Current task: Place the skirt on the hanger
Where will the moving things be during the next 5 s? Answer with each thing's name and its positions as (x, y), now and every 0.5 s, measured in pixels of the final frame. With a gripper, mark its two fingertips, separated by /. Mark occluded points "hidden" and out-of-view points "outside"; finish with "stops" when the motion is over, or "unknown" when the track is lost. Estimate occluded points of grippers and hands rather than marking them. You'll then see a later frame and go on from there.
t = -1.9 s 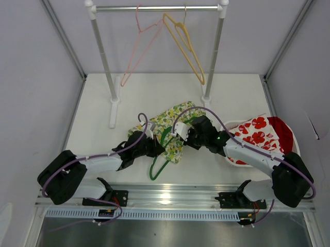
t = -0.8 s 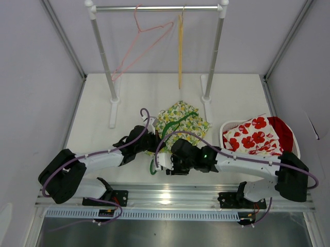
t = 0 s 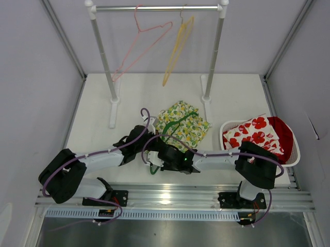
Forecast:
lemon print skirt: (178, 132) (175, 135) (171, 143) (170, 146) (168, 147) (164, 148) (161, 146) (156, 143) (154, 136) (148, 146) (134, 147)
green hanger: (168, 136) (169, 135) (169, 135) (168, 134) (165, 132) (161, 126) (159, 119) (155, 114) (153, 109) (145, 118) (131, 121)
yellow hanger: (178, 47) (183, 48) (180, 48) (184, 49) stops
robot's left gripper: (165, 144)/(165, 144) (166, 142)/(166, 142) (166, 142)/(166, 142) (165, 142)/(165, 142) (162, 143)/(162, 143) (158, 137)/(158, 137) (155, 127)/(155, 127) (152, 125)/(152, 125) (148, 121)/(148, 121) (143, 126)/(143, 126) (130, 129)/(130, 129)
robot's right gripper: (171, 162)/(171, 162) (165, 168)/(165, 168) (170, 179)/(170, 179) (175, 184)/(175, 184) (175, 185)/(175, 185) (168, 185)/(168, 185) (158, 181)/(158, 181) (142, 178)/(142, 176) (151, 171)/(150, 157) (168, 125)/(171, 112) (170, 102)/(176, 91)

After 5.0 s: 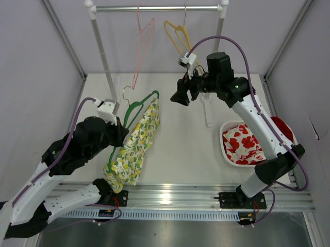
lemon print skirt: (132, 147) (126, 131) (121, 115) (119, 90) (123, 69) (123, 68) (122, 72) stops
green hanger: (129, 121) (122, 104) (115, 88) (113, 62) (116, 41) (116, 40) (116, 43) stops
robot's left gripper: (128, 130)/(128, 130) (118, 124)/(118, 124) (114, 94)/(114, 94) (111, 65)/(111, 65) (117, 47)/(117, 47) (113, 45)/(113, 45) (117, 51)/(117, 51) (107, 53)/(121, 52) (97, 59)/(115, 59) (141, 100)/(154, 104) (153, 110)/(165, 116)
robot's right gripper: (171, 99)/(177, 88) (175, 91)/(182, 81) (190, 92)/(198, 78) (208, 84)/(221, 74) (215, 83)/(229, 75) (214, 85)/(227, 78) (214, 89)/(226, 82) (213, 91)/(226, 84) (226, 101)/(239, 97) (263, 131)/(277, 132) (264, 136)/(277, 138)

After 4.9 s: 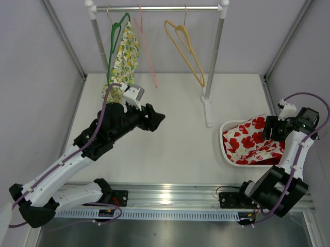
red floral skirt: (253, 140) (253, 140) (253, 140) (253, 140) (253, 140) (252, 131) (233, 113) (215, 112) (206, 116) (195, 116) (173, 108)
robot's left gripper: (152, 110)/(164, 115) (156, 114)/(168, 119) (160, 119)/(171, 124) (160, 121)/(171, 126) (161, 125)/(172, 129) (167, 125)/(177, 130) (187, 124)/(197, 130) (205, 127)/(219, 135) (203, 117)/(211, 121) (190, 111)/(190, 111) (158, 95)/(158, 95)
robot's right gripper: (262, 135)/(275, 136) (269, 137)/(282, 139) (266, 136)/(273, 136) (270, 135)/(276, 136) (272, 132)/(272, 132) (267, 86)/(267, 86) (244, 70)/(244, 70) (217, 72)/(217, 72) (204, 74)/(204, 74) (200, 72)/(200, 72) (202, 78)/(202, 78)

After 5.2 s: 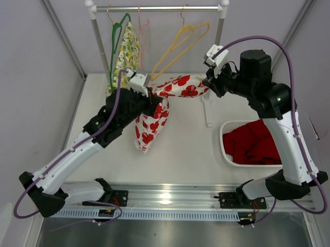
red floral skirt: (164, 105) (194, 127) (192, 123) (189, 116) (187, 117) (186, 117) (185, 117) (187, 117) (186, 114) (166, 96) (170, 106)
robot's left gripper: (161, 98)/(161, 98) (166, 106)/(169, 107) (183, 138)/(192, 143) (186, 141)/(196, 146) (206, 145)/(221, 149) (200, 145)/(214, 144) (201, 146)/(207, 145) (183, 151)/(183, 151) (134, 119)/(134, 119) (131, 68)/(131, 68) (141, 101)/(141, 101)
robot's right gripper: (203, 81)/(203, 81) (200, 87)/(200, 87) (195, 90)/(195, 90) (195, 89)/(195, 89) (195, 88)/(195, 88) (194, 89)/(194, 89) (193, 89)/(193, 89) (196, 86)/(196, 86) (207, 76)/(207, 76) (209, 68)/(209, 68) (213, 105)/(213, 105)

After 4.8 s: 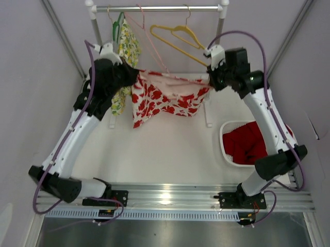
red floral skirt: (169, 96) (173, 129) (172, 137) stops
yellow hanger: (181, 42) (186, 47) (185, 47) (185, 48) (185, 48) (187, 48) (184, 48) (184, 47) (186, 45) (182, 44) (173, 80)
robot's left gripper: (137, 70)/(137, 70) (143, 141)/(143, 141) (142, 150)/(148, 149) (140, 125)/(149, 126) (163, 59)/(179, 60) (182, 46)/(200, 45) (175, 44)/(189, 43) (186, 43)/(186, 43) (185, 40)/(185, 40) (180, 34)/(180, 34) (170, 69)/(170, 69)
robot's right gripper: (211, 82)/(211, 82) (215, 134)/(215, 134) (212, 148)/(220, 140) (213, 130)/(222, 122) (219, 117)/(229, 110) (224, 113)/(234, 108) (224, 113)/(234, 108) (226, 112)/(235, 108) stops

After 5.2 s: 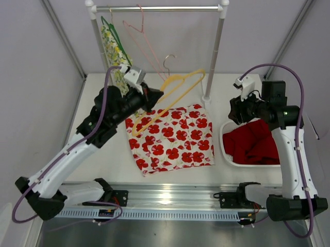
yellow hanger: (170, 96) (172, 154) (178, 165) (180, 169) (179, 170) (178, 169) (176, 166) stops
robot's left gripper: (163, 92)/(163, 92) (165, 147)/(165, 147) (172, 157)/(172, 157) (172, 162)/(172, 162) (171, 163)/(171, 163) (169, 161)/(169, 161) (169, 158)/(169, 158) (169, 157)/(169, 157) (168, 158)/(168, 158) stops
robot's right gripper: (229, 116)/(237, 111) (215, 138)/(221, 131) (214, 150)/(219, 144) (212, 156)/(216, 149) (215, 167)/(217, 159) (207, 163)/(208, 155) (208, 168)/(207, 161) (206, 164)/(206, 157) (202, 162)/(202, 155) (198, 163)/(198, 156) (195, 160)/(195, 159)

